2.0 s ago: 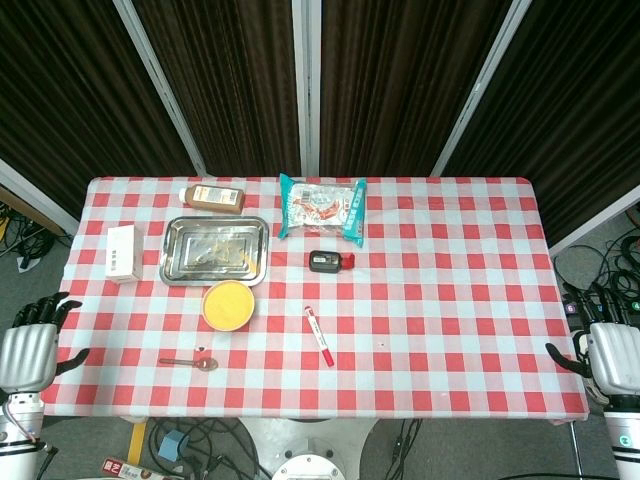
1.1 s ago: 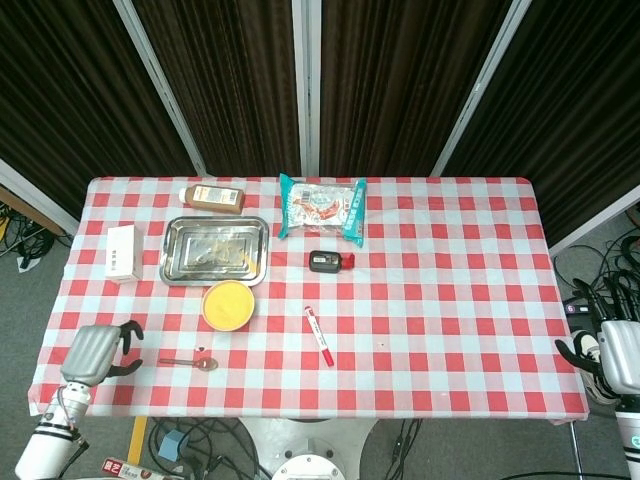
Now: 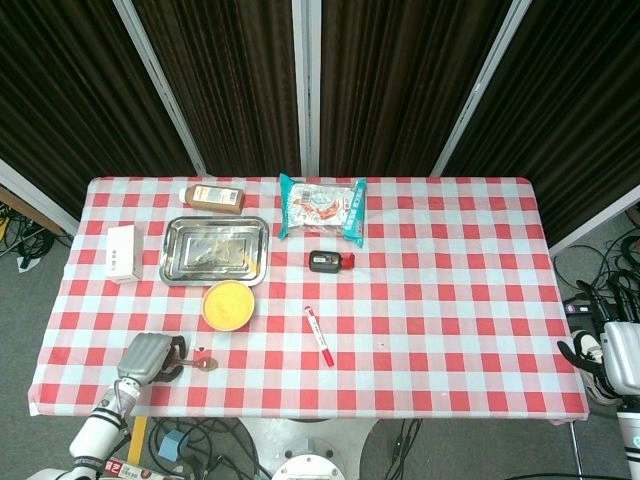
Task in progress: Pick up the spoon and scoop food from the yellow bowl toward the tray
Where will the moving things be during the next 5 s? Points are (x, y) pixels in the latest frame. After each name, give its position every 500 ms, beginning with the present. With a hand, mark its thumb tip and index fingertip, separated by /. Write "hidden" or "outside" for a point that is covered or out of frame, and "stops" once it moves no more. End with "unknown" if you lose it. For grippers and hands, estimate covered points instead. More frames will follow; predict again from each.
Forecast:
metal spoon: (190, 363) (190, 363) (184, 353) (194, 308) (208, 302) stops
left robot hand: (181, 368)/(183, 357) (181, 366)/(182, 358) (174, 355)/(176, 346) (184, 309)/(186, 300) (197, 304)/(199, 293) (196, 306)/(200, 287) (192, 307)/(195, 290) (193, 306)/(198, 292) (196, 304)/(199, 295) stops
right robot hand: (559, 342)/(578, 281) (558, 343)/(577, 282) (561, 343)/(581, 281) (565, 343)/(586, 282) (567, 345)/(589, 283) (569, 343)/(591, 282) outside outside outside outside outside

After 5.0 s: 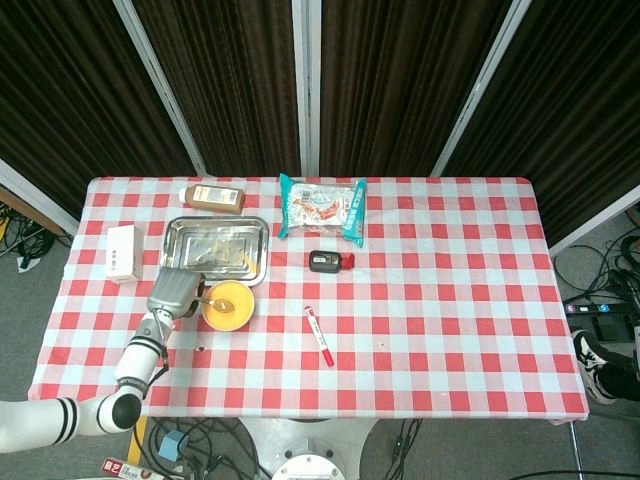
metal spoon: (207, 302) (199, 292) (208, 287) hidden hidden hidden hidden hidden (213, 291) (210, 290) hidden
left robot hand: (197, 302)/(200, 295) (193, 293)/(198, 285) (208, 284)/(215, 270) (215, 282)/(221, 267) (225, 291)/(230, 277) (223, 291)/(229, 278) (221, 288)/(227, 275) (220, 290)/(227, 277) (213, 289)/(222, 276) (209, 287)/(219, 273) (215, 288)/(223, 276)

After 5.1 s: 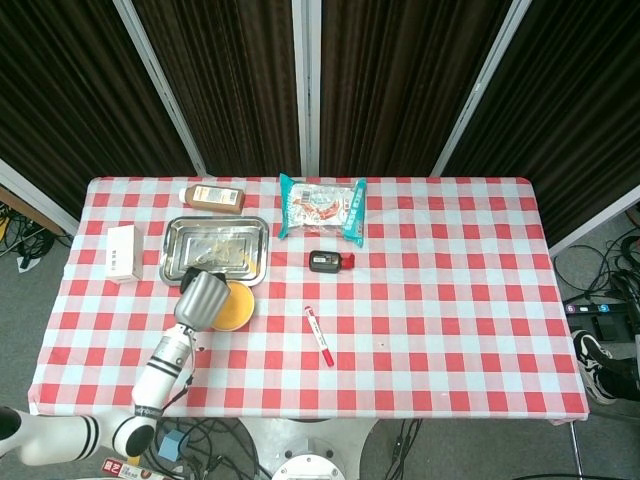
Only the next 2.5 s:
metal spoon: hidden hidden hidden hidden (219, 274) (213, 252)
left robot hand: (217, 289)/(224, 277) (227, 292)/(232, 279) (229, 291)/(234, 278) (224, 286)/(231, 272) (209, 269)/(220, 251) (200, 251)/(206, 240)

